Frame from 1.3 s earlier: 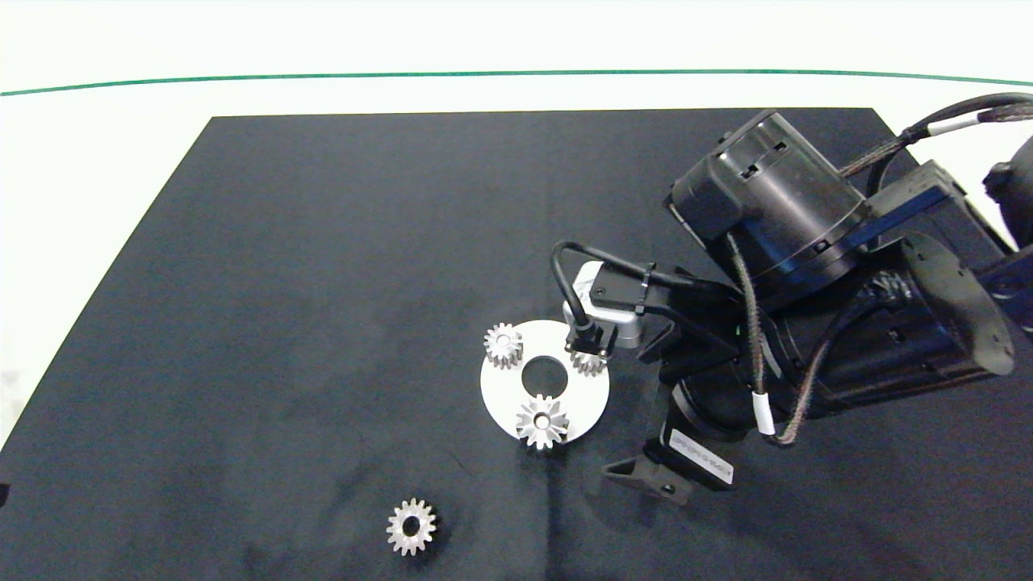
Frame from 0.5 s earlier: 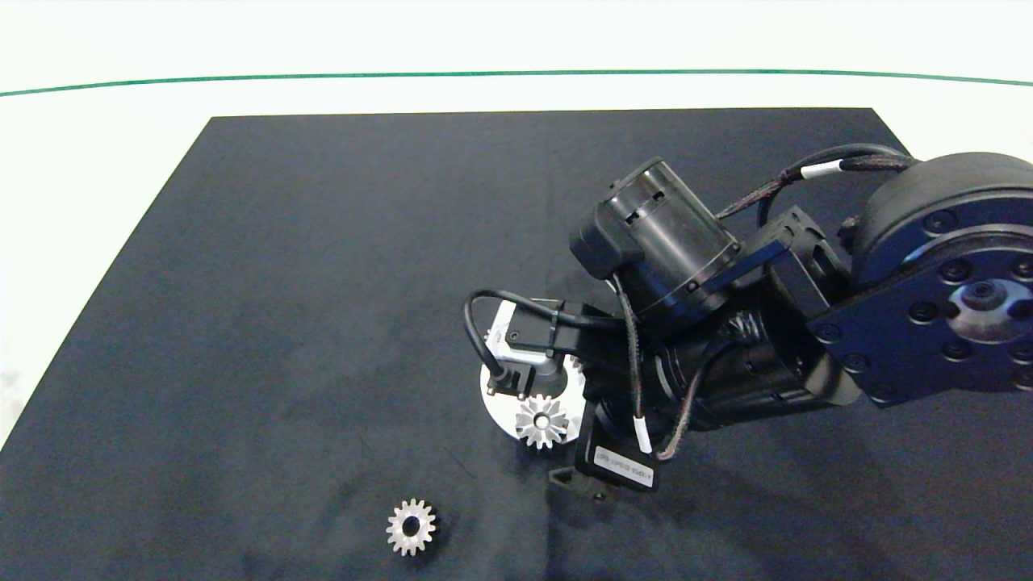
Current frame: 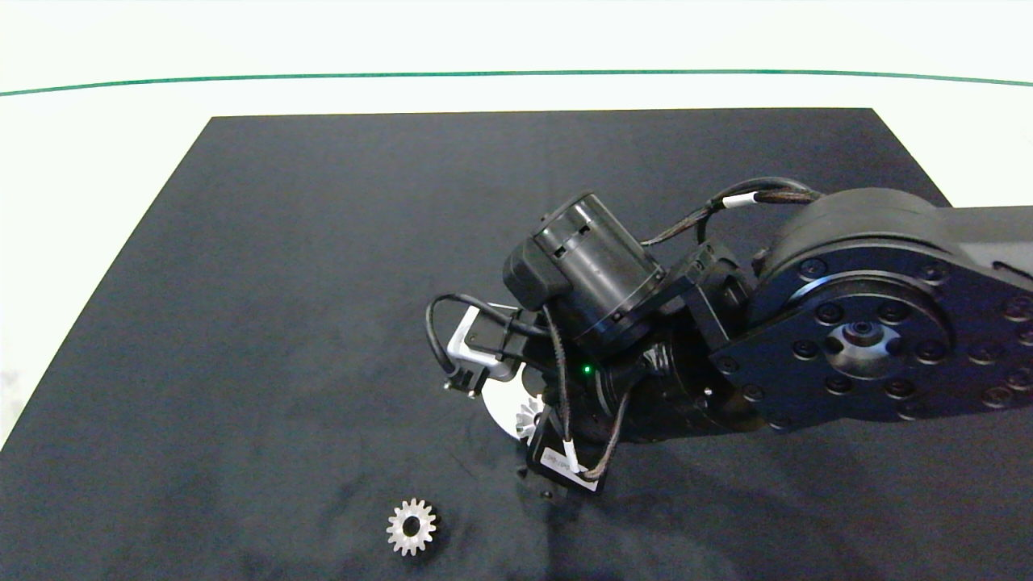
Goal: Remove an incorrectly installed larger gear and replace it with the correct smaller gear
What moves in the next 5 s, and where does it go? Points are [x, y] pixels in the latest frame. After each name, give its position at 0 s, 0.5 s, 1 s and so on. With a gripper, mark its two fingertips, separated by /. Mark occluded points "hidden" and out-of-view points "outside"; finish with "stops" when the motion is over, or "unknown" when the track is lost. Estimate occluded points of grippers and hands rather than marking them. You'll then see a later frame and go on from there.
right gripper: [518, 471]/[550, 389] [518, 471]/[553, 389] [517, 470]/[556, 389] [516, 469]/[558, 389] [513, 464]/[558, 386] [514, 458]/[558, 388] [520, 452]/[557, 394] [526, 446]/[556, 400] [527, 442]/[554, 400] [522, 443]/[549, 401] [556, 465]/[584, 423]

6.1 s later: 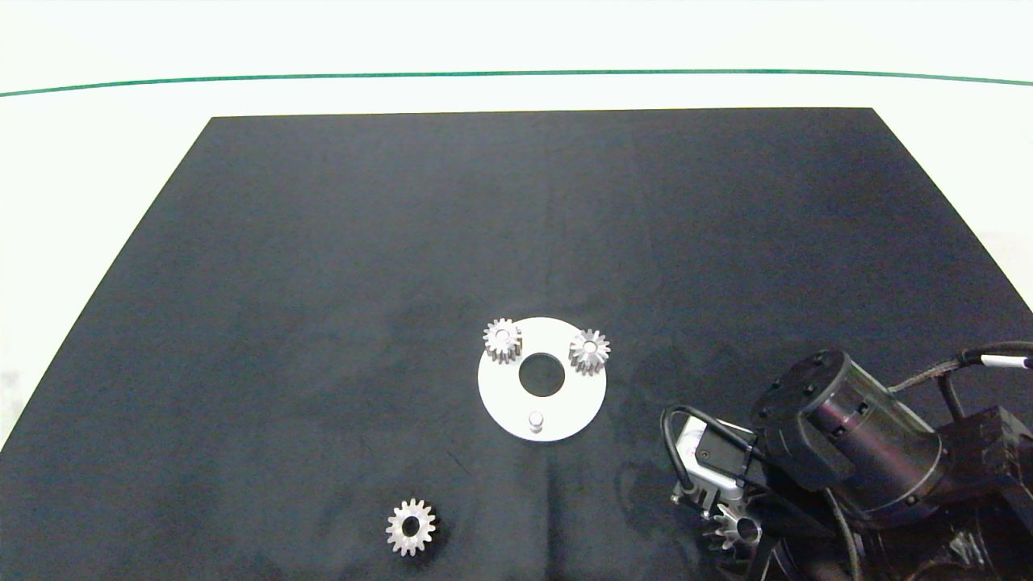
left gripper: outside outside outside outside outside [157, 483]/[153, 495] [342, 465]/[342, 476] [372, 478]/[371, 496] [390, 481]/[388, 514] [412, 481]/[410, 544] [418, 476]/[418, 563]
right gripper: [718, 547]/[747, 504] [721, 537]/[750, 495] [717, 535]/[753, 483] [735, 505]/[764, 457] [768, 453]/[782, 424] [802, 401]/[799, 390] [833, 371]/[830, 361] stops

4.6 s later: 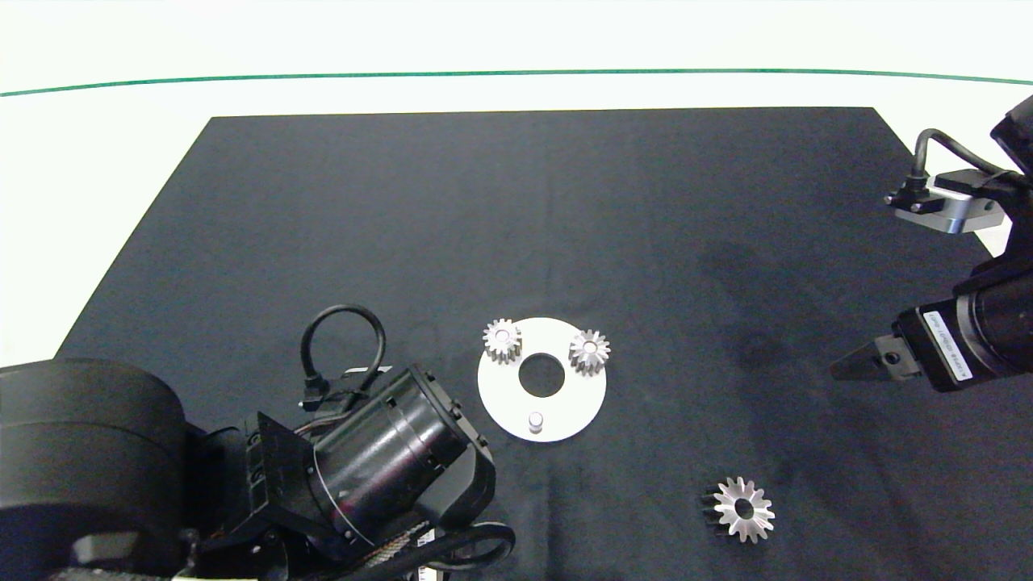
left gripper: [416, 481]/[415, 550] [418, 476]/[418, 564] [416, 478]/[416, 569] [415, 478]/[415, 570] [414, 480]/[414, 571] [413, 483]/[412, 569] [413, 491]/[411, 561] [413, 503]/[410, 548] [417, 491]/[414, 537] [420, 480]/[417, 526] [434, 458]/[430, 505]
right gripper: [834, 378]/[831, 368] [835, 378]/[832, 368] [831, 377]/[828, 368] [827, 376]/[823, 366] [828, 374]/[824, 364] [830, 372]/[826, 362] [831, 371]/[828, 361] [832, 369]/[829, 359] [844, 363]/[841, 353] [856, 358]/[853, 347] [889, 349]/[885, 337]

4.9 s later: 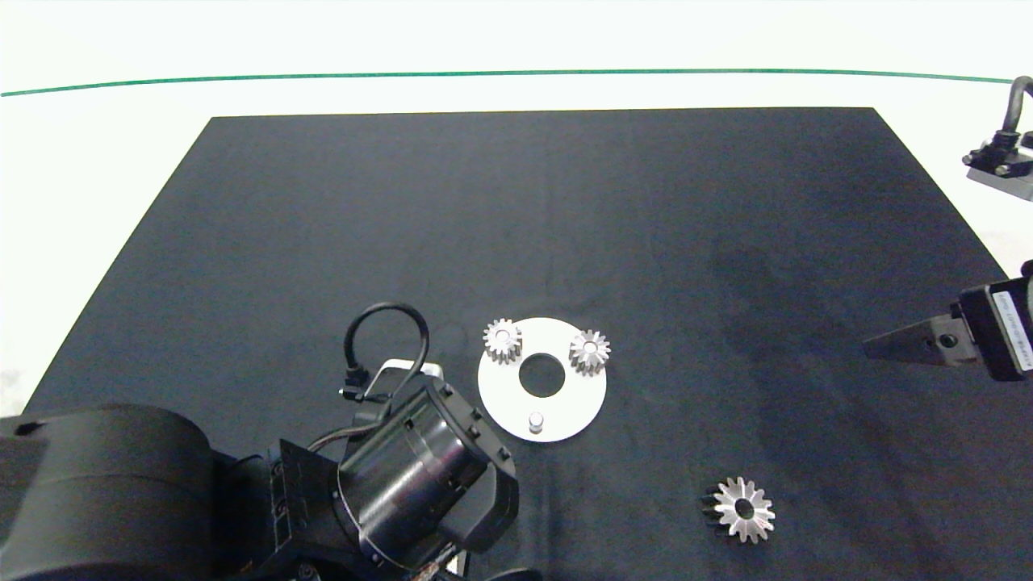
left gripper: [423, 471]/[420, 518] [464, 422]/[458, 470] [532, 412]/[526, 461] [546, 403]/[539, 450] stops
right gripper: [865, 353]/[862, 342] [953, 336]/[950, 324] [1008, 324]/[1005, 312] [1023, 320]/[1020, 308] stops

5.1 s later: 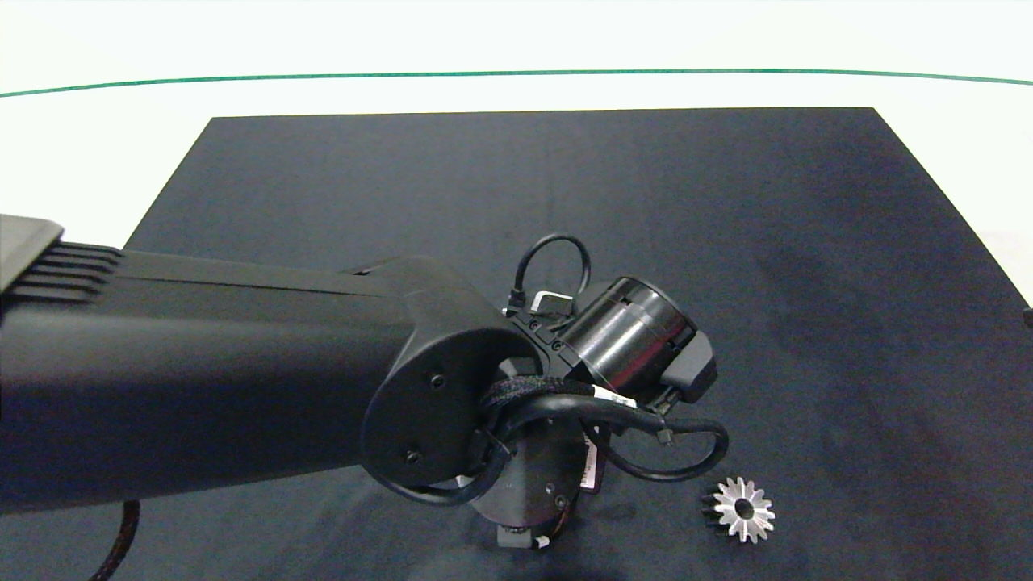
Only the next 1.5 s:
left gripper: [542, 402]/[536, 445] [544, 403]/[537, 447] [545, 392]/[536, 460] [504, 371]/[493, 450]

